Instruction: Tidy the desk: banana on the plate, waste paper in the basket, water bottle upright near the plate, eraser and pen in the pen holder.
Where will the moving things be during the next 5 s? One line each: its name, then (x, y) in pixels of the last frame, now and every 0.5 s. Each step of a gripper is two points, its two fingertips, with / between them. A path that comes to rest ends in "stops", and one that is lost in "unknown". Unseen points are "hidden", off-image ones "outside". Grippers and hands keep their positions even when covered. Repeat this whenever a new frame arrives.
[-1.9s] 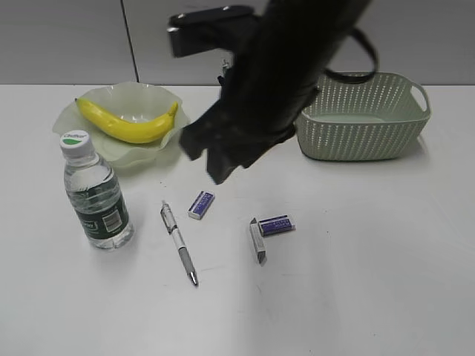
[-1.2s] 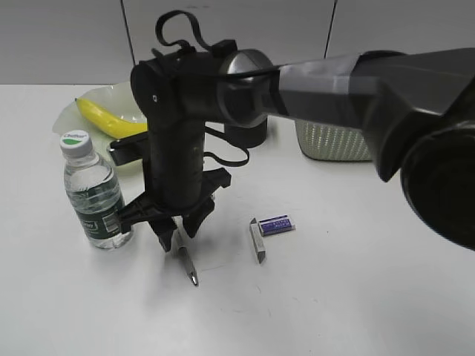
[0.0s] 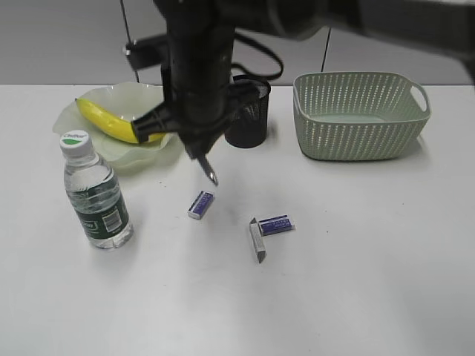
white and grey pen: (194, 145) (236, 24) (239, 62) (240, 105) stops
robot's left gripper: outside outside outside outside outside outside outside (75, 105)/(103, 113) (214, 138)/(237, 146) (196, 191)/(223, 203) (192, 200)/(207, 206)
robot's right gripper: (194, 154)/(202, 151) (232, 29)/(240, 28) (244, 67)/(250, 65) (247, 78)/(269, 72) (318, 66)/(342, 57) (464, 126)/outside outside stops

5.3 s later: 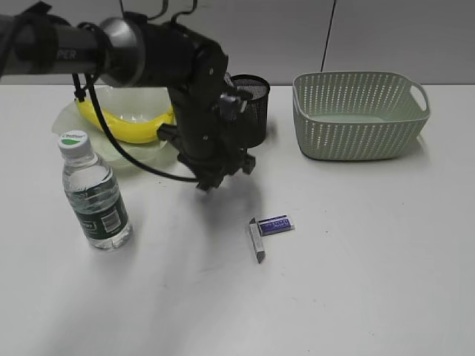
blue and white eraser: (277, 225) (277, 225) (277, 225) (277, 225) (277, 225) (277, 225) (277, 225) (277, 225) (277, 225) (277, 225) (275, 208)
robot's left gripper: (206, 179)/(216, 183) (259, 29)/(270, 31) (246, 65)/(258, 67) (215, 23)/(243, 28) outside outside outside stops
robot's right gripper: outside outside outside outside outside outside outside (332, 205)/(340, 169) (274, 227)/(277, 199) (276, 232)/(277, 206) (279, 225)/(281, 214)

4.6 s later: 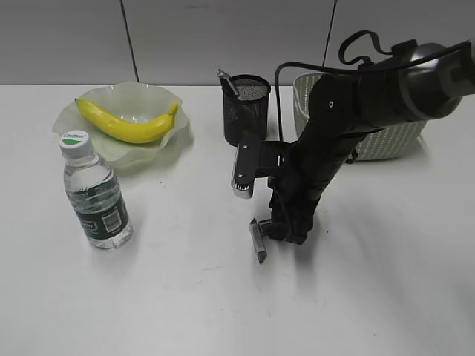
blue and white eraser: (277, 226) (275, 201) (233, 35) (243, 57) hidden hidden hidden hidden hidden hidden hidden
robot's left gripper: outside outside outside outside outside outside outside outside (144, 164)/(168, 166) (243, 202)/(270, 199) (244, 234)/(268, 234)
robot's right gripper: (276, 234)/(278, 209) (275, 208)/(277, 198) (234, 48)/(244, 39) (241, 67)/(256, 60) (225, 31)/(248, 21) outside outside outside stops

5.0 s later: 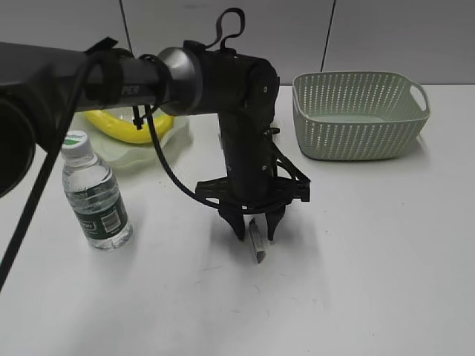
grey and white eraser: (258, 240) (253, 175) (248, 109) (246, 73) hidden hidden hidden hidden hidden hidden hidden
robot's left gripper: (244, 234)/(268, 234) (267, 198)/(272, 198) (255, 38)/(260, 38) (237, 71)/(255, 69) (197, 16)/(226, 16) outside/(180, 0) outside outside stops

